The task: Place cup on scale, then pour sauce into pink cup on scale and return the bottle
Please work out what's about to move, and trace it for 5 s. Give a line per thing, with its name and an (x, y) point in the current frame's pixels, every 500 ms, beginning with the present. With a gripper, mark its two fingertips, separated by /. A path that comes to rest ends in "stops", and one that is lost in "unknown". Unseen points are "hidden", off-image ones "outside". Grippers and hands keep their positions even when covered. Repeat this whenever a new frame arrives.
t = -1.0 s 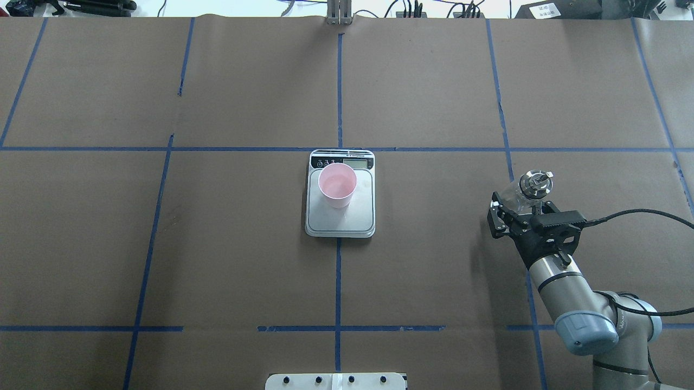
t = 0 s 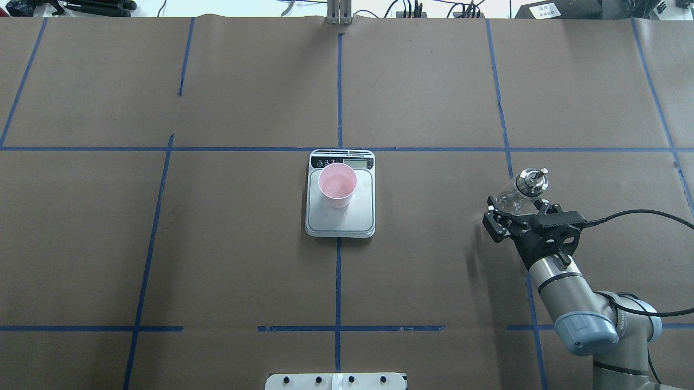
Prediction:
robot's right gripper: (490, 198)/(530, 194) (491, 196)/(530, 192) (491, 201)/(531, 196) (497, 219)/(536, 214) (525, 228)/(564, 222) (547, 228)/(585, 221) (580, 196)/(618, 189) (643, 155)/(682, 148) outside outside outside

